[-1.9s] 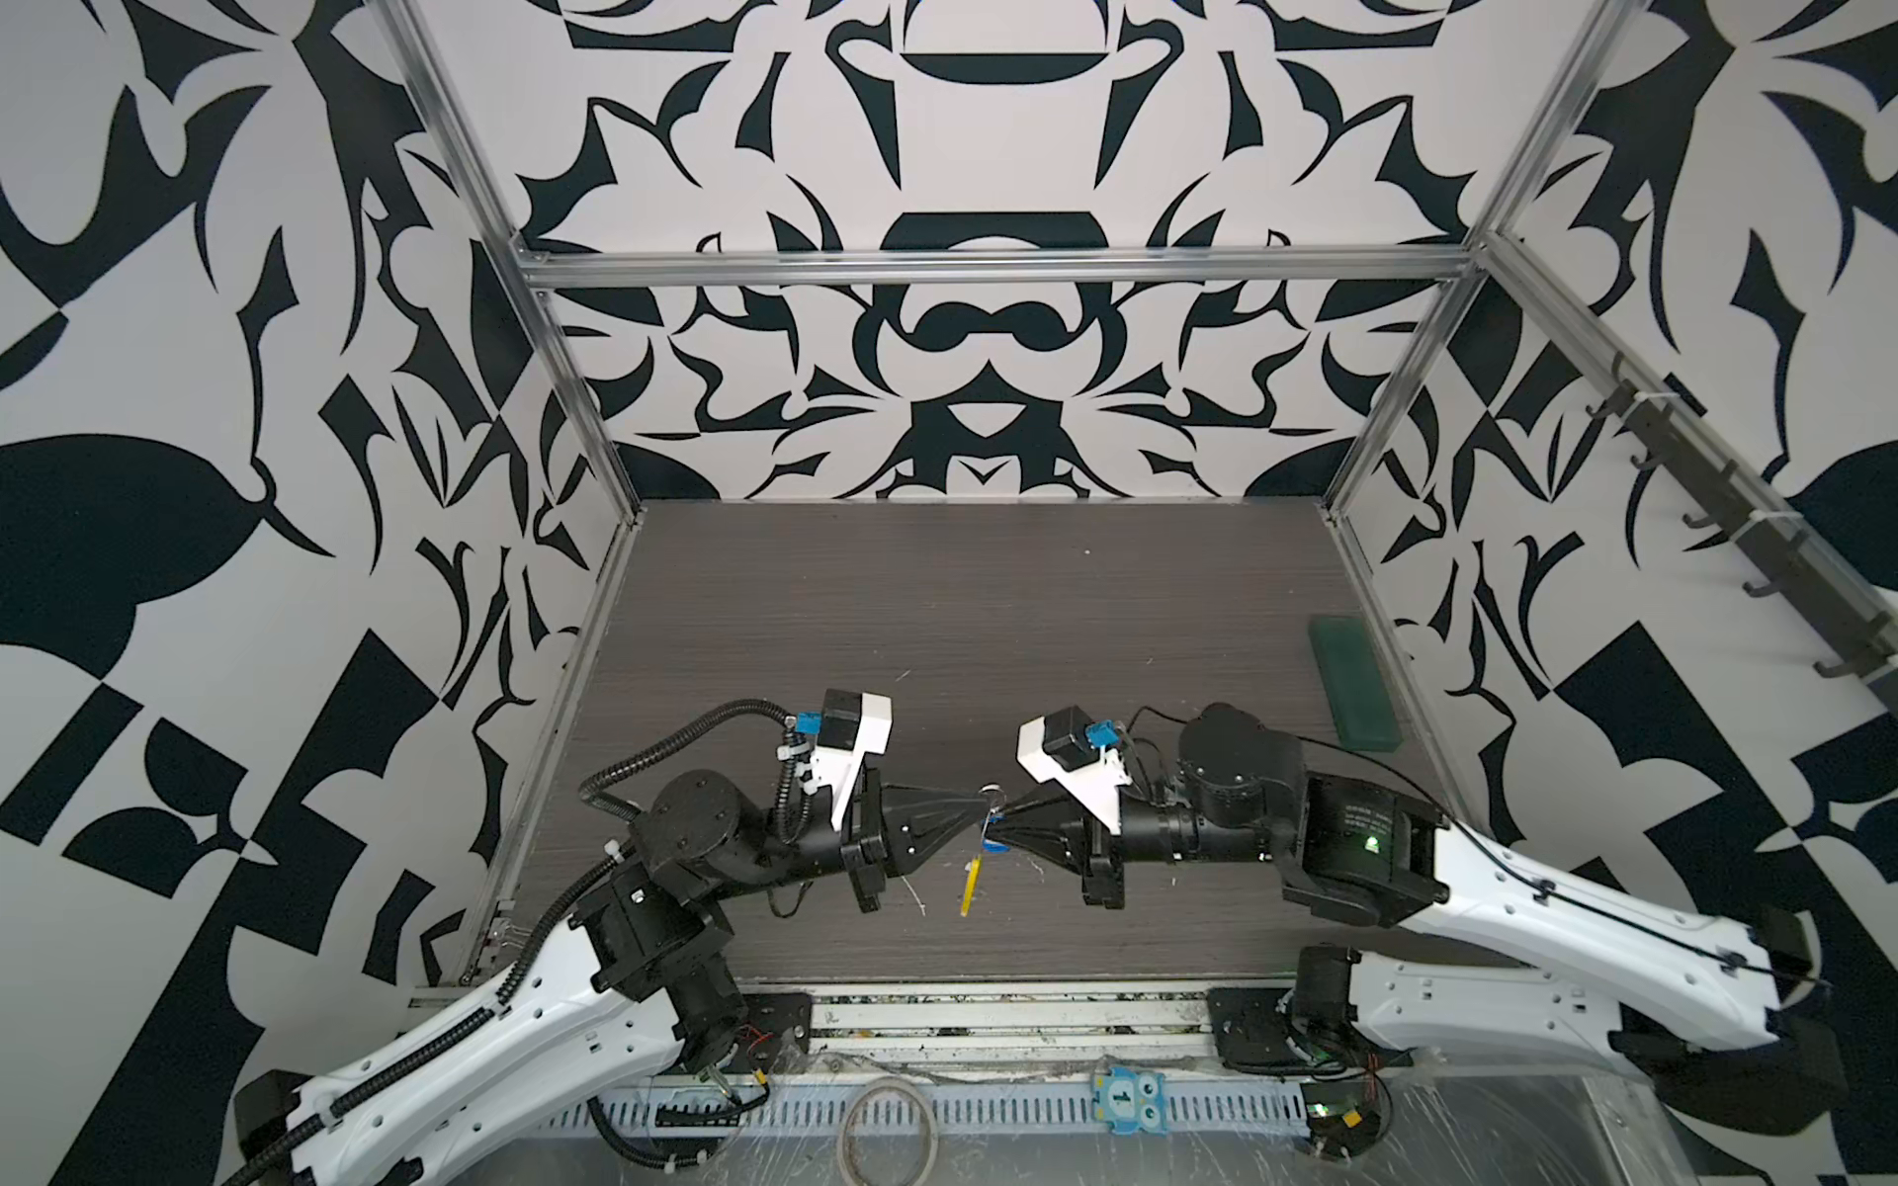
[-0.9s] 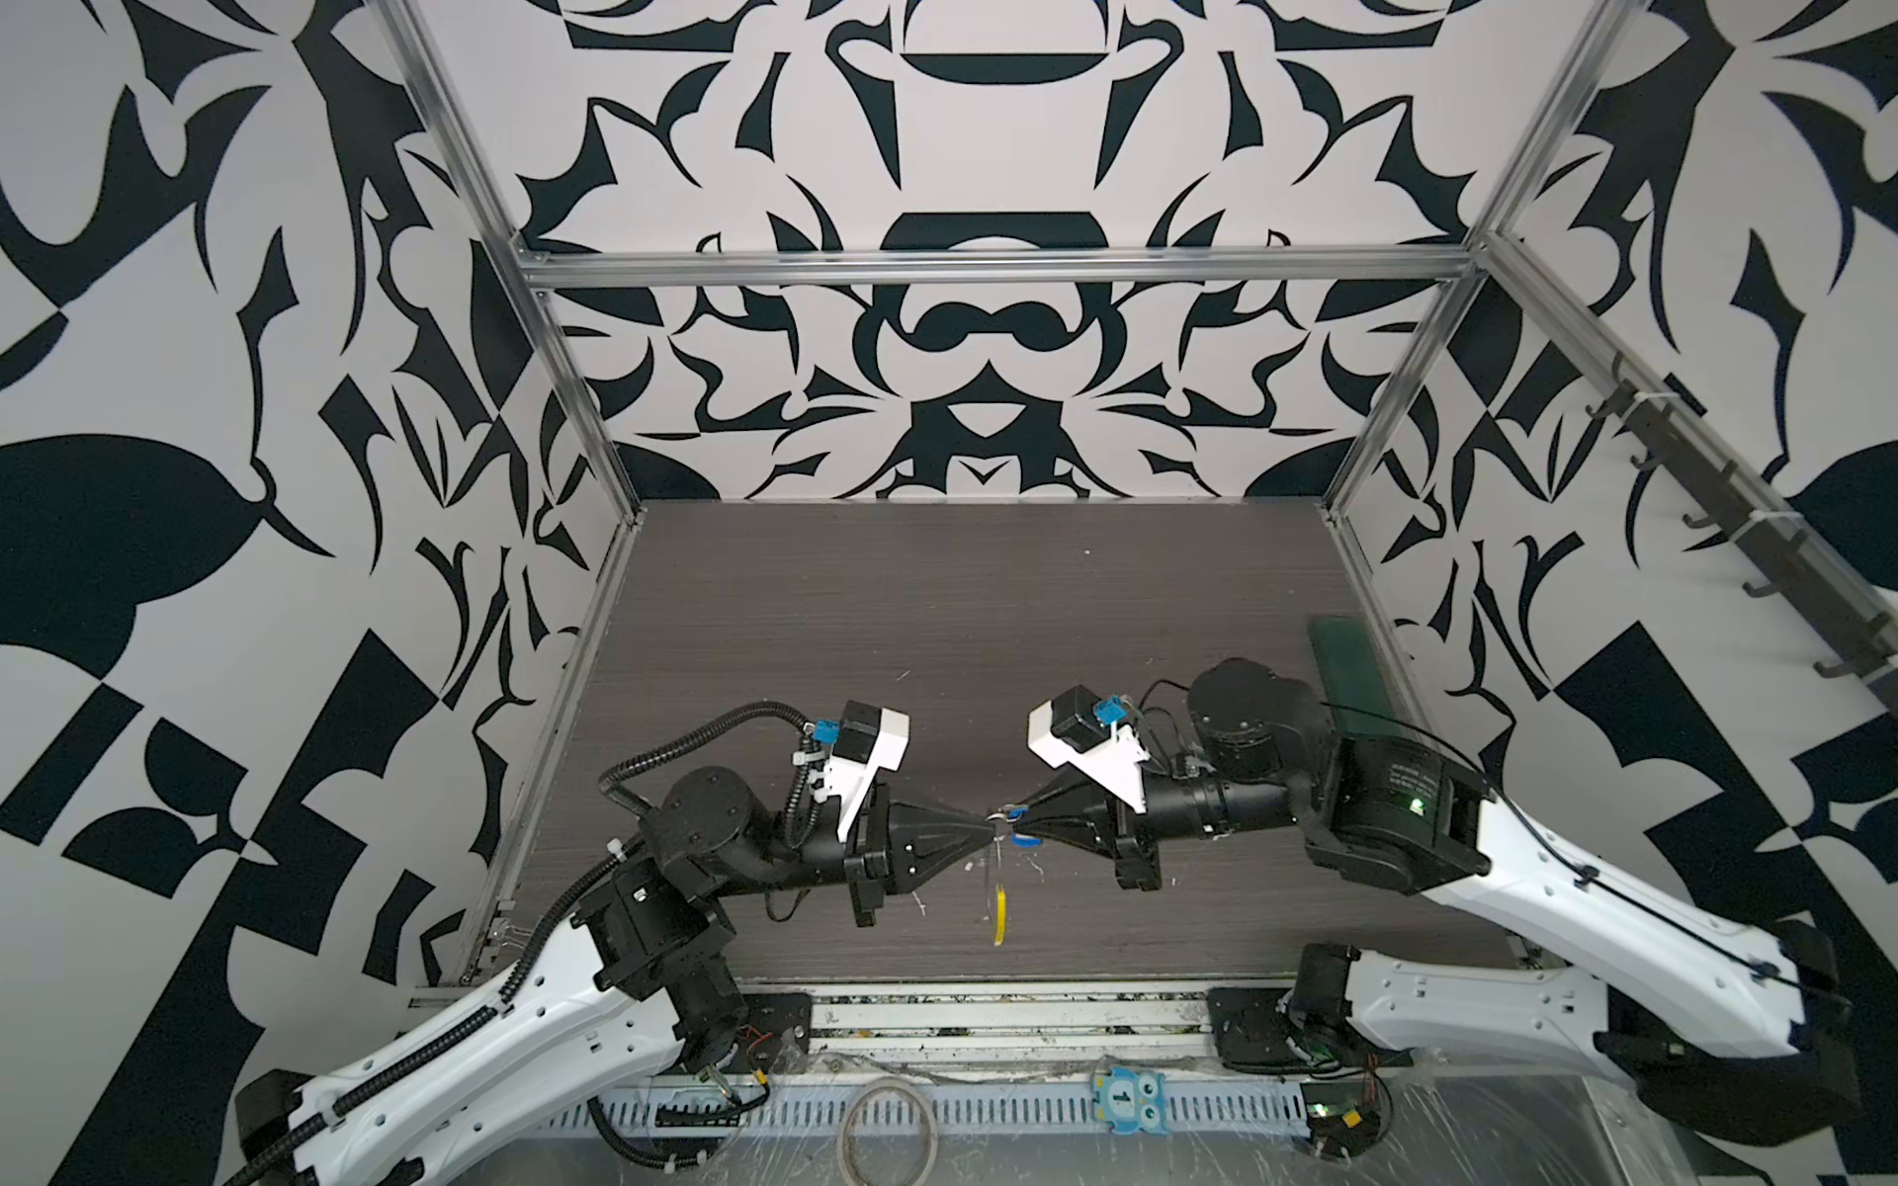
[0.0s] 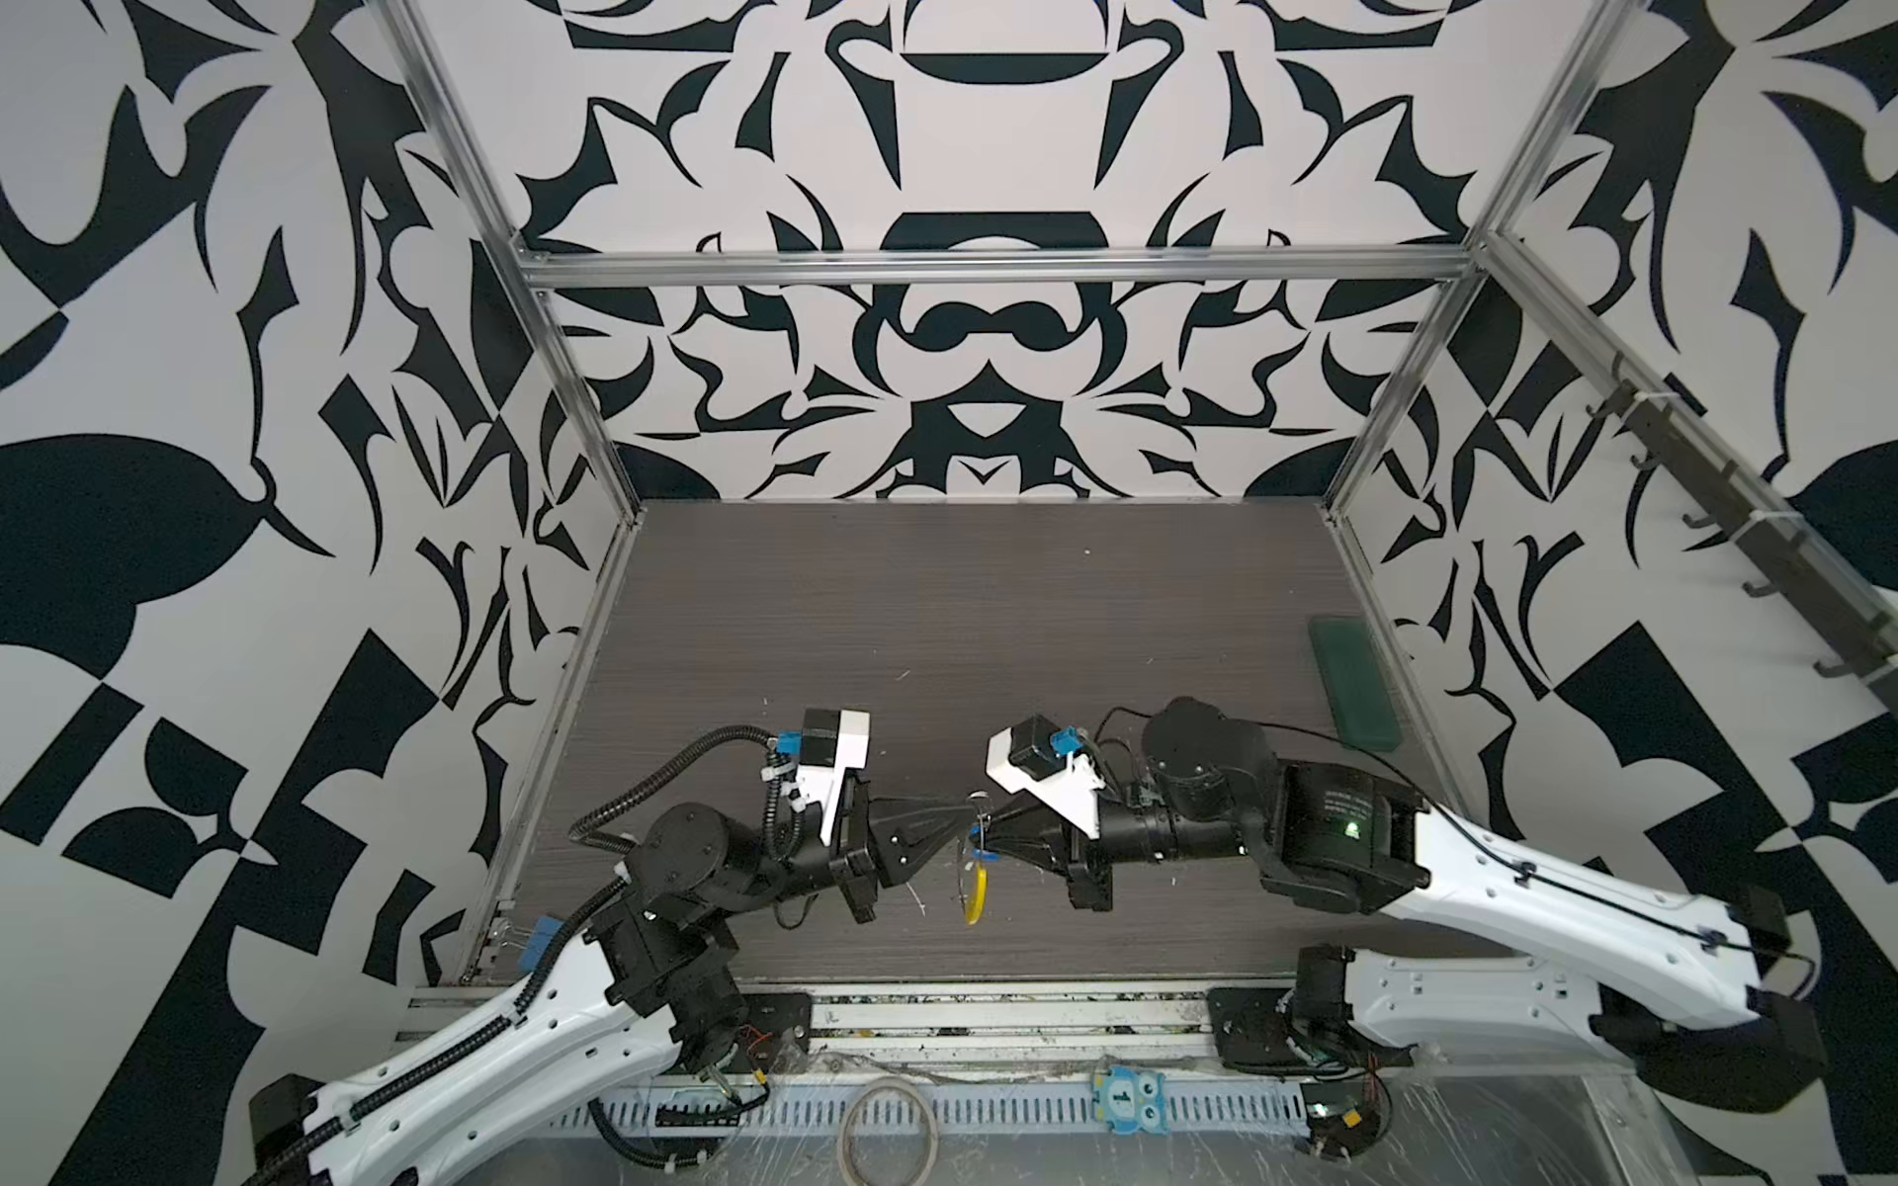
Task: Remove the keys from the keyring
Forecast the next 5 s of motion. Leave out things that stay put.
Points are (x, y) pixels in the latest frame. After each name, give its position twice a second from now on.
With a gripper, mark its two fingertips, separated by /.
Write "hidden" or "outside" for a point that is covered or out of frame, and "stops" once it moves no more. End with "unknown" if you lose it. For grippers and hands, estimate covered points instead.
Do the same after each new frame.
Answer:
metal keyring with yellow sleeve: (973, 860) (985, 851) (980, 851) (964, 851) (966, 851) (969, 856) (991, 881) (1008, 898) stops
left gripper: (976, 806)/(976, 812) (973, 801)/(973, 806) (968, 798)/(968, 804) (961, 798)/(961, 804) (961, 798)/(961, 804) (961, 793)/(961, 806) (954, 799)/(956, 821) (983, 831)/(983, 843) (991, 844)/(991, 850) stops
right gripper: (988, 815)/(982, 839) (1005, 809)/(993, 857) (1005, 777)/(989, 827) (976, 783)/(970, 824) (971, 790)/(970, 809) (970, 794)/(970, 804) (994, 818)/(994, 830) (1009, 834)/(1009, 846) (1009, 843)/(1009, 853) (996, 847)/(996, 856) (991, 848)/(991, 857)

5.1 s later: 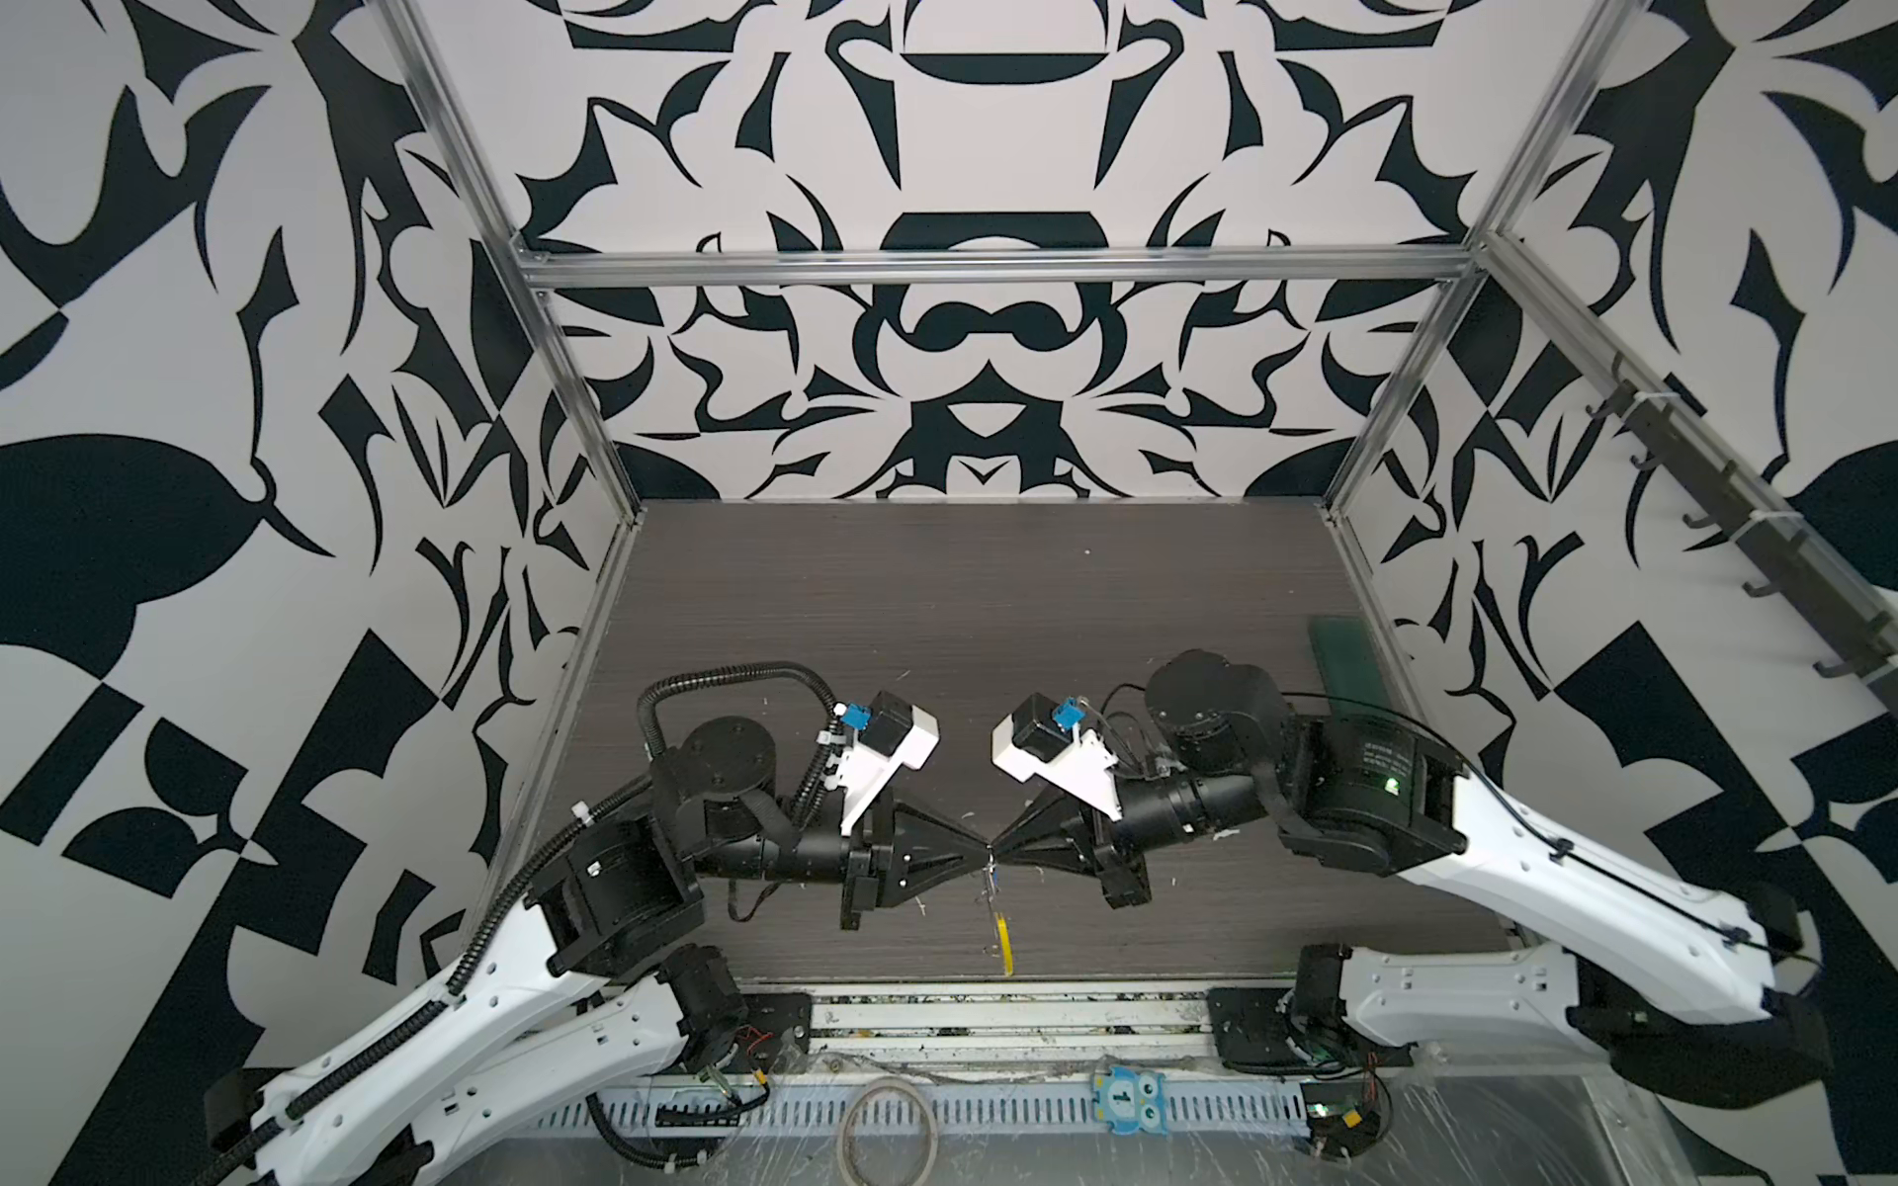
metal keyring with yellow sleeve: (999, 910) (999, 904) (989, 900) (974, 884) (965, 867) (965, 857) (966, 852) (962, 856) (968, 871) (960, 889) (958, 895)
blue-headed key: (991, 878) (991, 875) (982, 870) (975, 854) (974, 829) (973, 812) (966, 815) (959, 830) (960, 847) (956, 863) (955, 871)
left gripper: (991, 848)/(991, 854) (988, 845)/(988, 851) (977, 841)/(977, 847) (967, 823)/(967, 829) (962, 803)/(962, 809) (959, 794)/(959, 800) (954, 793)/(954, 798) (947, 797)/(947, 803) (951, 814)/(951, 820) (952, 830)/(952, 836) (952, 836)/(952, 841)
right gripper: (991, 848)/(991, 857) (991, 842)/(991, 854) (995, 821)/(988, 871) (984, 809)/(975, 874) (974, 804)/(965, 851) (970, 803)/(963, 827) (965, 809)/(962, 828) (971, 819)/(966, 859) (973, 809)/(962, 856) (963, 823)/(956, 849) (961, 834)/(955, 855)

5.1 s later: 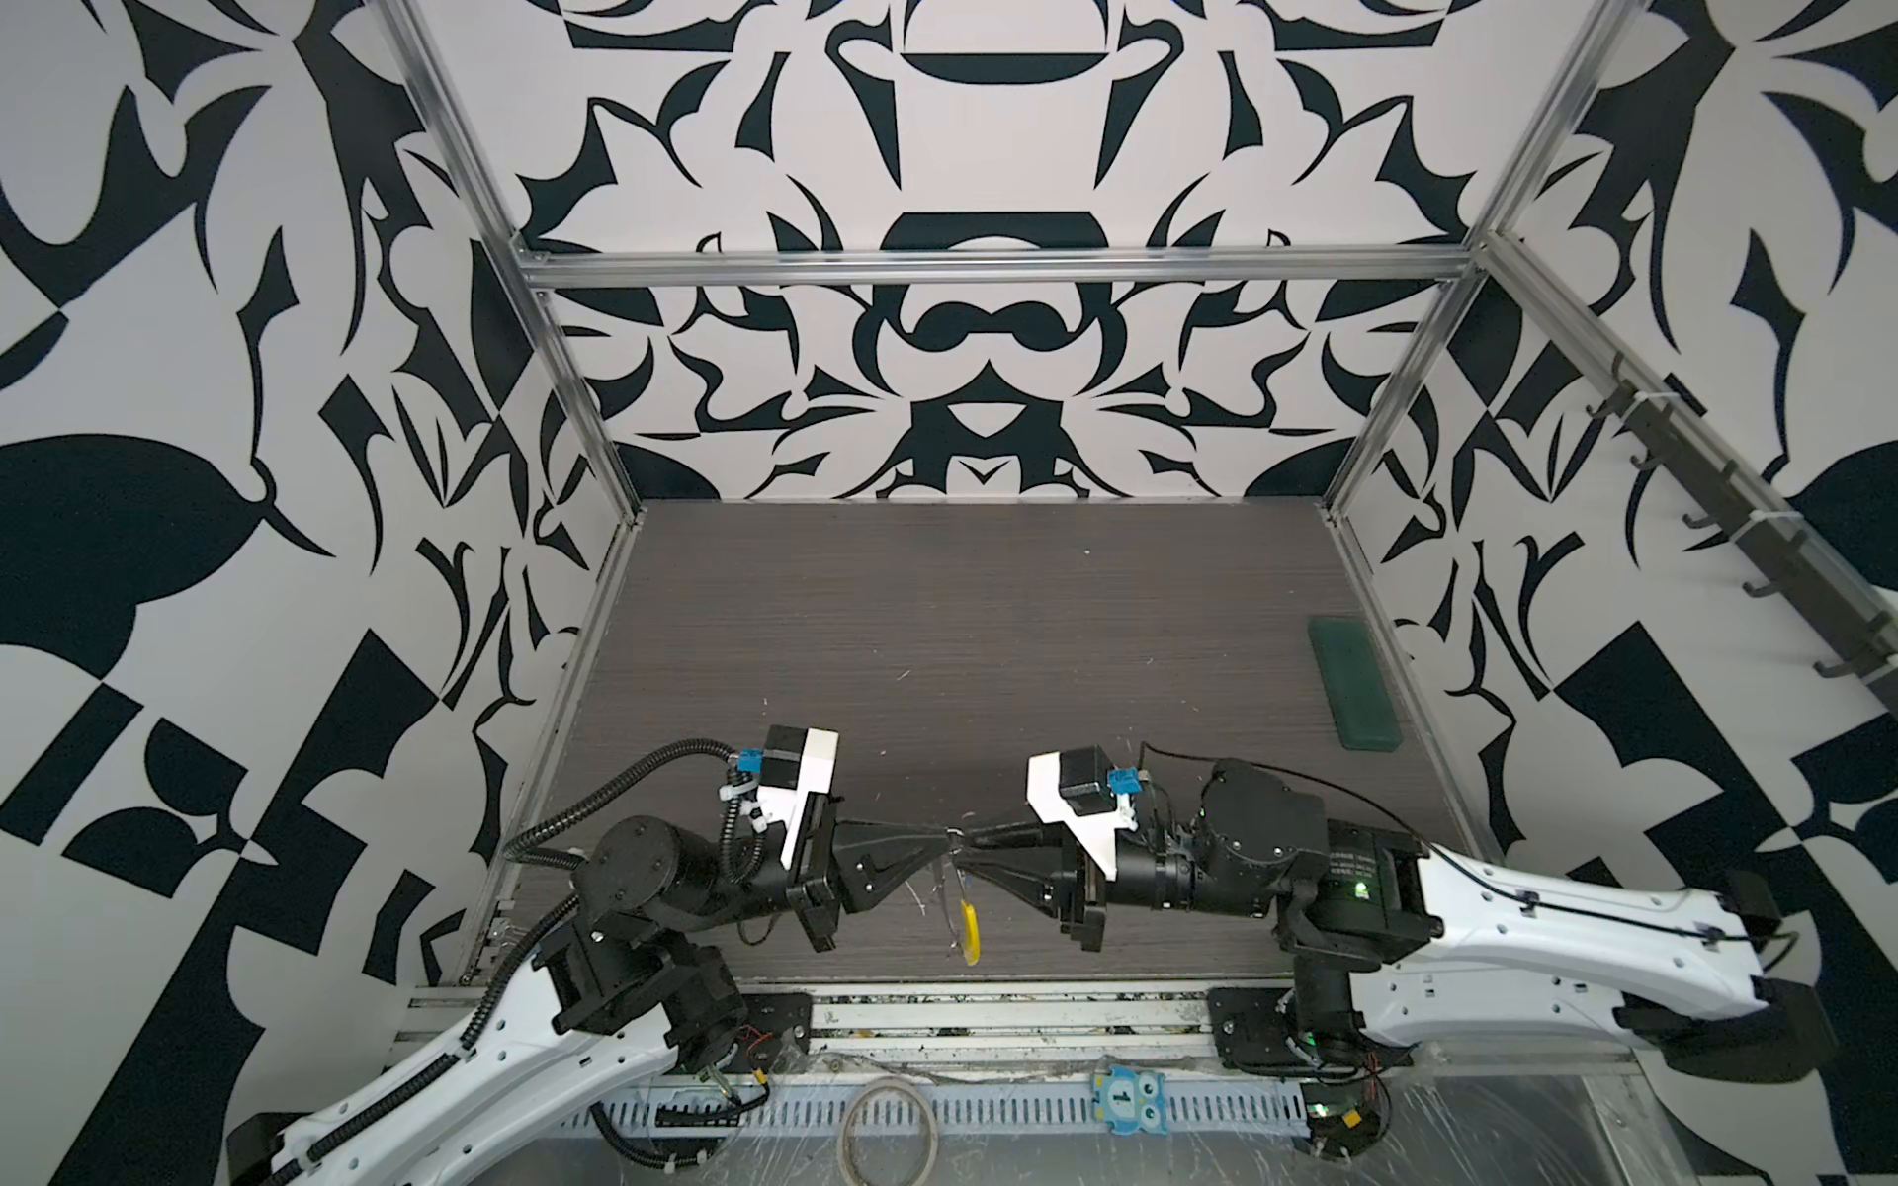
metal keyring with yellow sleeve: (958, 895) (977, 873) (1008, 848) (996, 904) (989, 900) (997, 891) (992, 871) (986, 852) (977, 855) stops
blue-headed key: (955, 872) (974, 849) (1006, 823) (1000, 869) (1003, 869) (1002, 862) (993, 845) (983, 828) (981, 819) (979, 808) (974, 801)
left gripper: (952, 836)/(952, 842) (945, 828)/(947, 849) (946, 815)/(952, 855) (977, 824)/(981, 849) (998, 834)/(998, 845) (997, 829)/(997, 838) (985, 812)/(985, 819) (972, 795)/(972, 801) (974, 792)/(974, 798) (968, 792)/(968, 798) (959, 787)/(959, 792)
right gripper: (961, 836)/(955, 857) (974, 817)/(974, 826) (1007, 793)/(1007, 802) (1002, 836)/(1005, 848) (1002, 836)/(1005, 848) (1003, 826)/(1003, 844) (1004, 801)/(997, 835) (1005, 776)/(992, 826) (984, 781)/(973, 835) (979, 785)/(973, 812) (976, 788)/(970, 812)

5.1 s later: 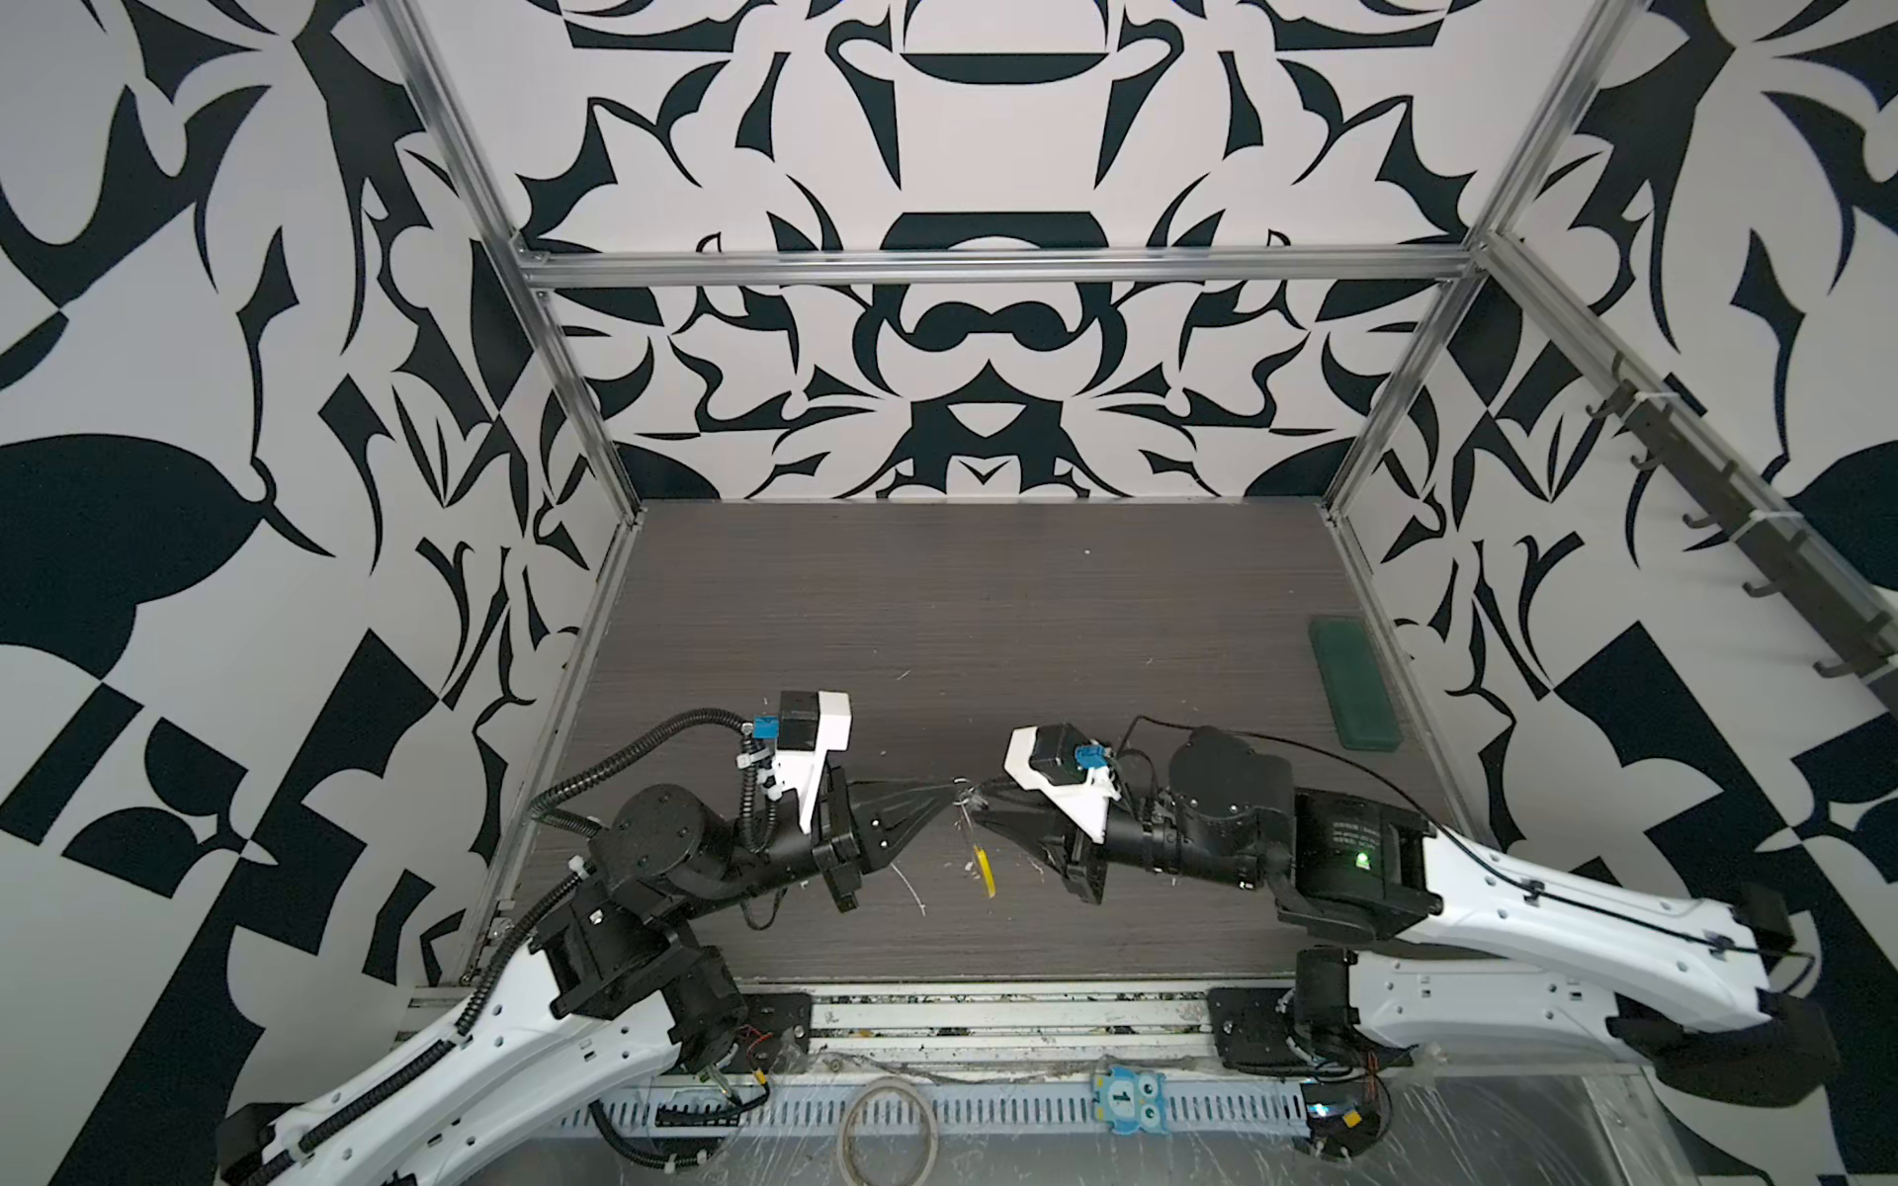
metal keyring with yellow sleeve: (976, 839) (973, 840) (970, 842) (969, 861) (968, 880) (967, 900) (971, 891) (974, 884) (979, 899) (1000, 903) (996, 907)
blue-headed key: (973, 801) (974, 801) (976, 801) (966, 826) (957, 854) (947, 882) (955, 874) (964, 866) (977, 867) (1000, 871) (995, 875)
left gripper: (958, 786)/(958, 792) (959, 786)/(959, 792) (961, 786)/(961, 792) (960, 800)/(960, 806) (959, 816)/(959, 822) (958, 832)/(958, 838) (958, 833)/(958, 839) (958, 833)/(958, 841) (960, 828)/(962, 850) (971, 831)/(976, 857) (985, 846)/(987, 861)
right gripper: (976, 789)/(970, 812) (974, 789)/(970, 808) (973, 789)/(970, 804) (986, 791)/(979, 816) (1000, 793)/(989, 828) (1013, 794)/(999, 841) (988, 812)/(983, 844) (964, 828)/(967, 845) (978, 833)/(978, 844) (998, 836)/(998, 846) (994, 842)/(994, 853)

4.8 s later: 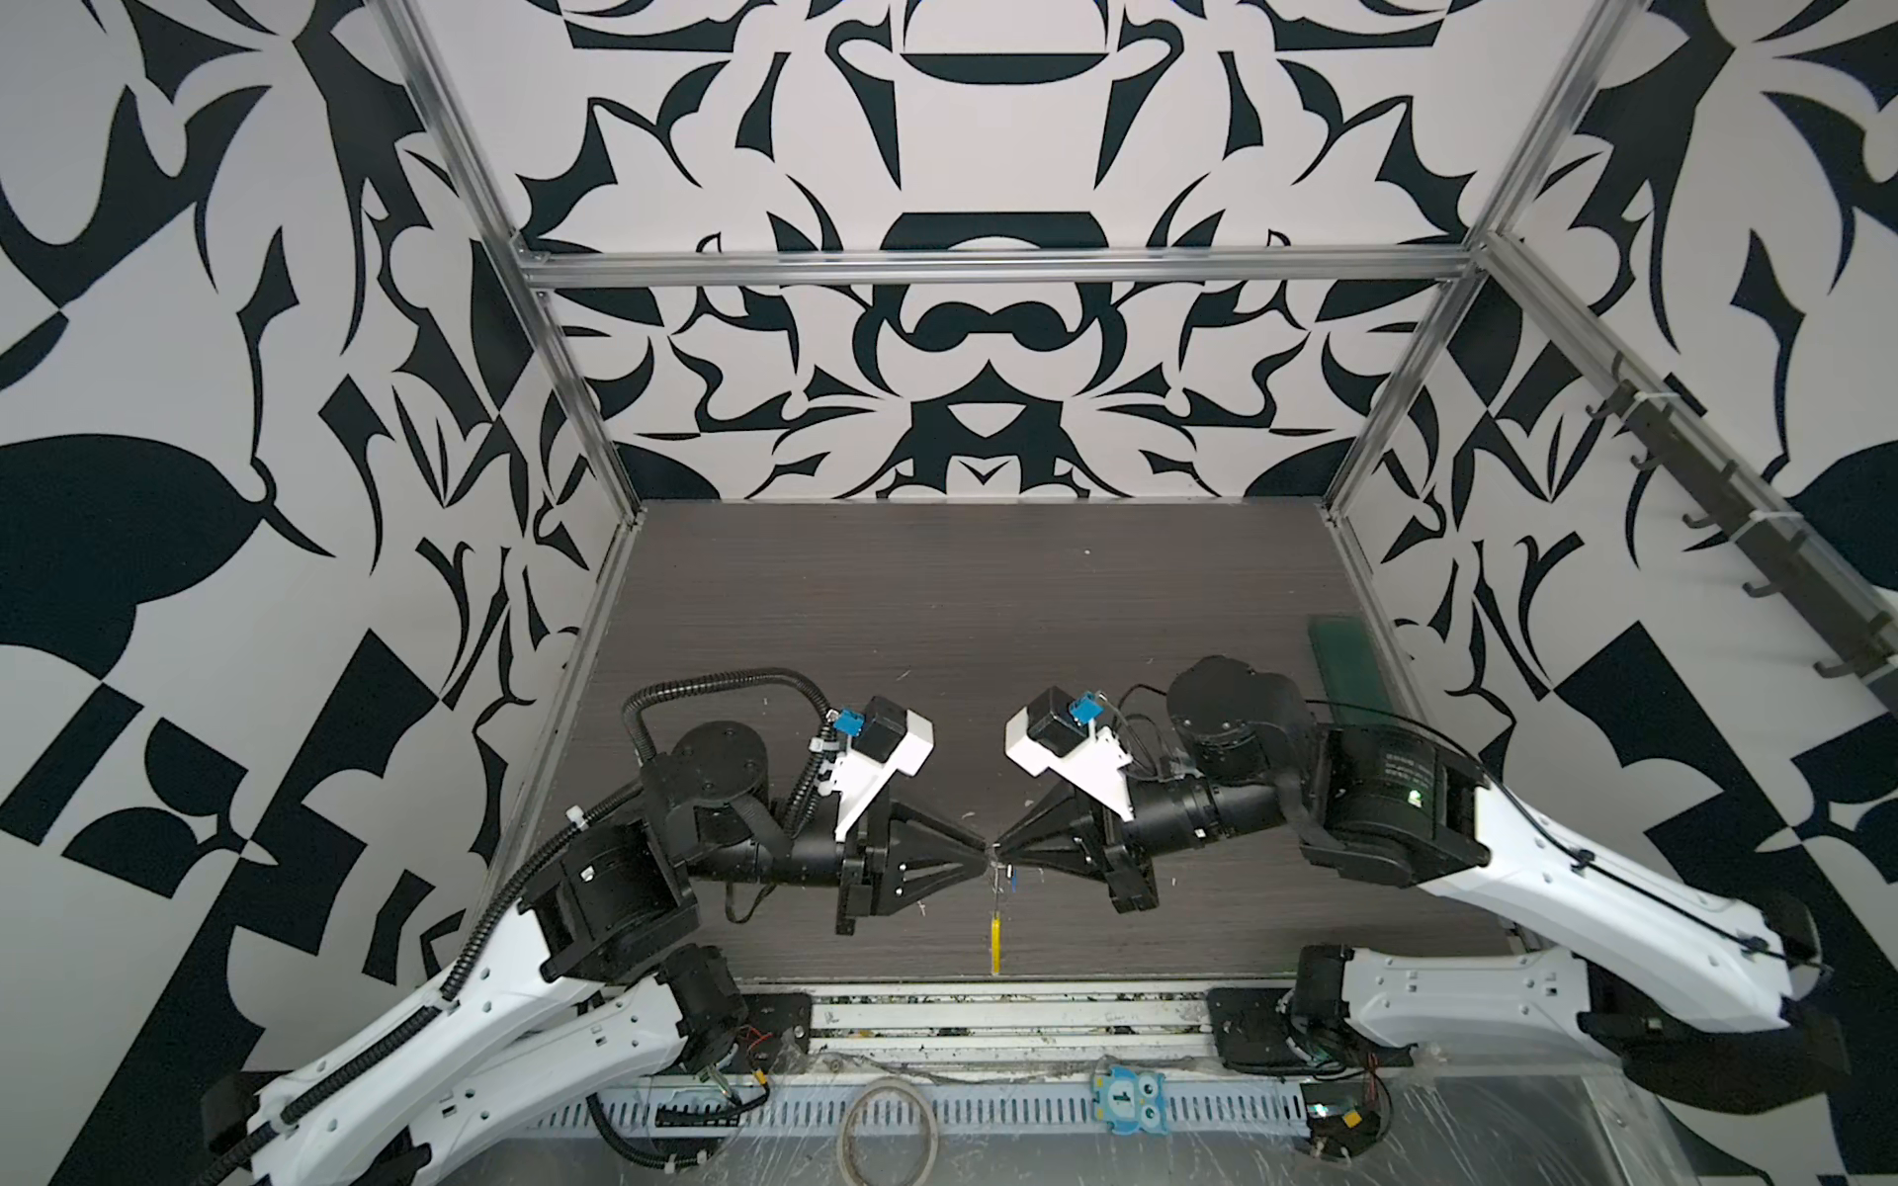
right gripper: (996, 842)/(996, 854) (988, 842)/(988, 852) (1002, 826)/(999, 858) (1012, 806)/(1005, 856) (997, 806)/(990, 846) (989, 818)/(985, 844) (990, 833)/(990, 847) (988, 845)/(988, 857) (991, 851)/(991, 860) (993, 854)/(993, 863) (996, 827)/(991, 855)

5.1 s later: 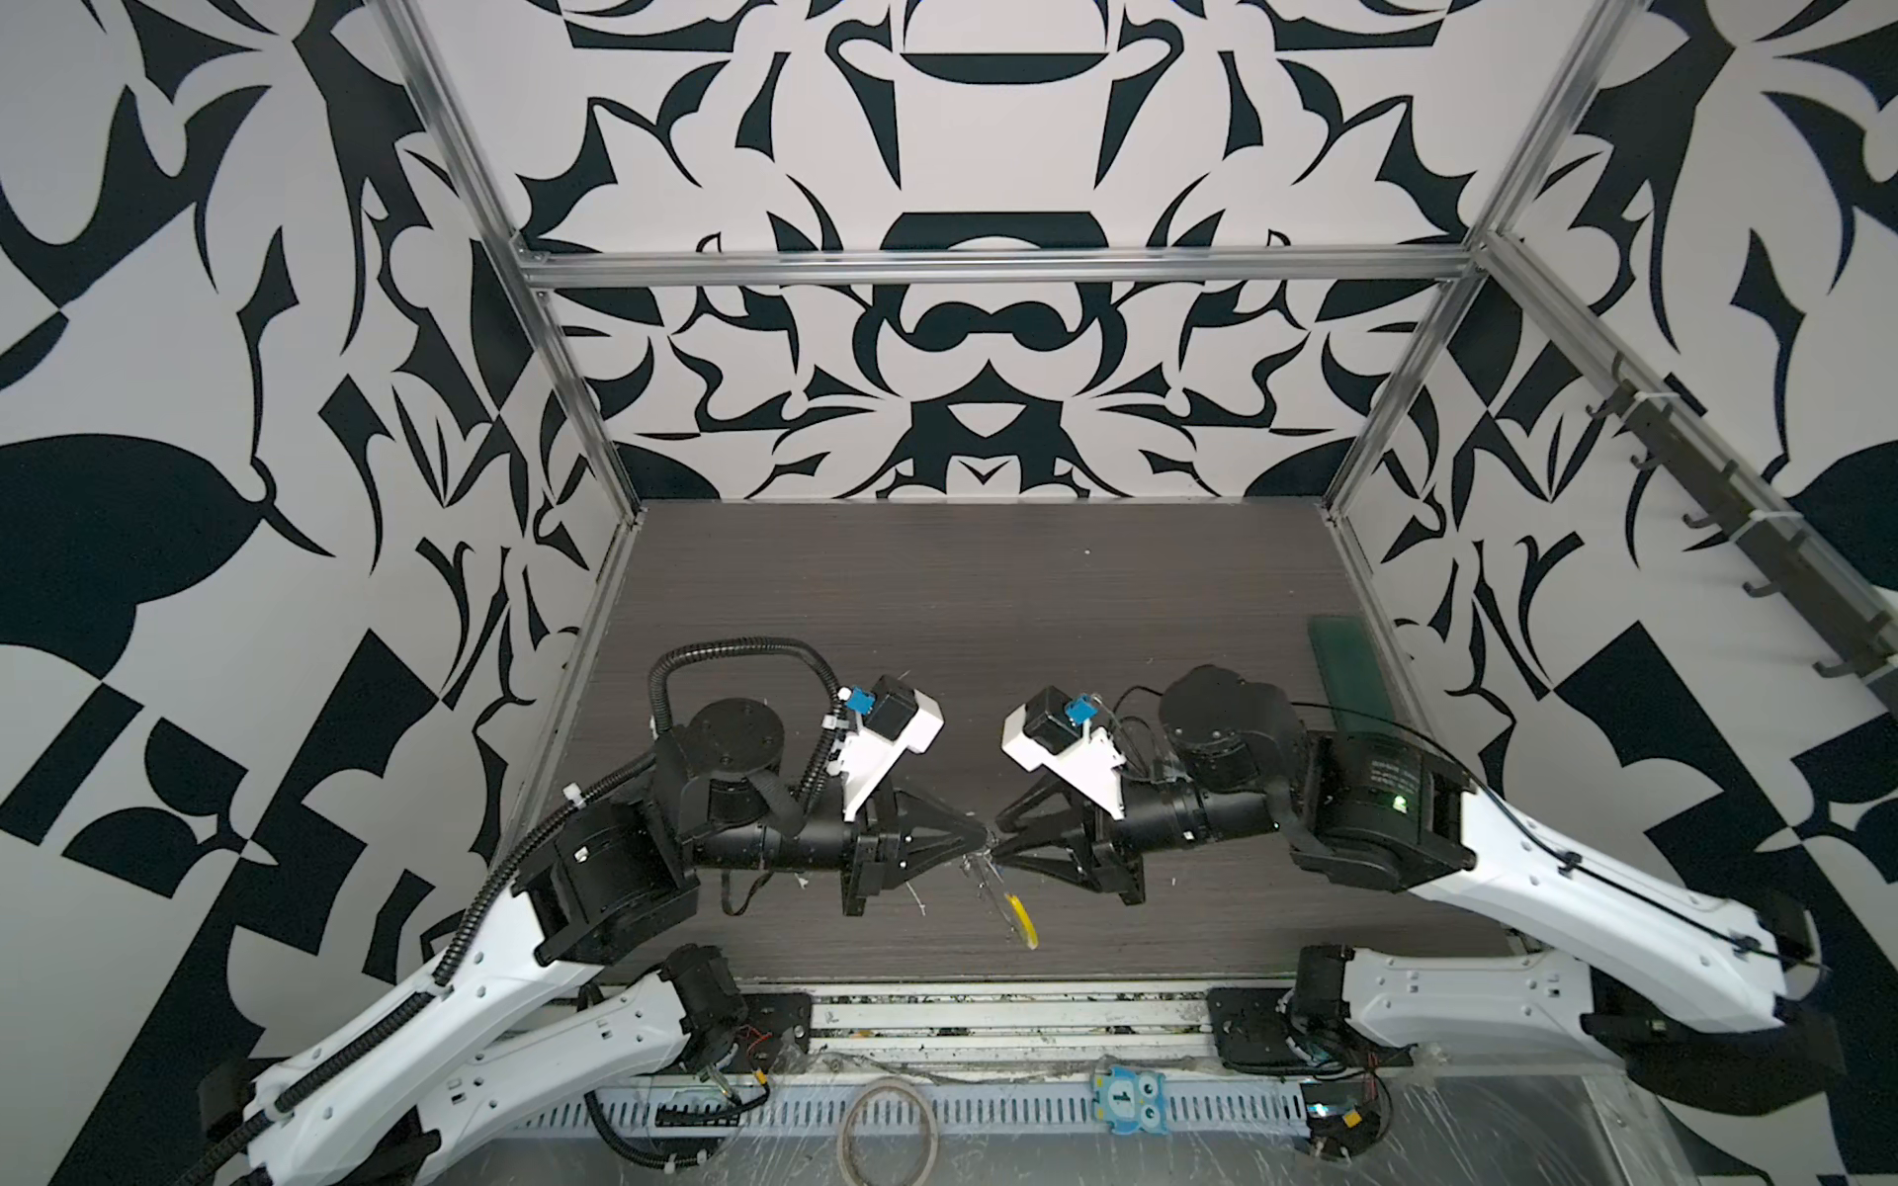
metal keyring with yellow sleeve: (1002, 887) (987, 876) (973, 865) (963, 855) (972, 848) (982, 841) (960, 846) (921, 837) (905, 826) (905, 825) (919, 804)
blue-headed key: (988, 863) (983, 849) (979, 835) (976, 823) (979, 816) (981, 808) (969, 801) hidden hidden (1065, 729) (1029, 777)
left gripper: (988, 830)/(988, 836) (982, 819)/(982, 824) (977, 807)/(977, 813) (972, 797)/(972, 803) (970, 796)/(970, 802) (967, 795)/(967, 801) (958, 788)/(958, 793) (945, 772)/(945, 778) (924, 764)/(924, 770) (898, 762)/(898, 768) (890, 765)/(890, 771)
right gripper: (996, 821)/(991, 854) (992, 812)/(980, 850) (988, 802)/(969, 845) (984, 795)/(962, 839) (983, 795)/(967, 825) (982, 795)/(971, 810) (969, 789)/(960, 805) (943, 791)/(932, 814) (975, 765)/(968, 787) (1047, 716)/(1048, 729) (1023, 753)/(1023, 762)

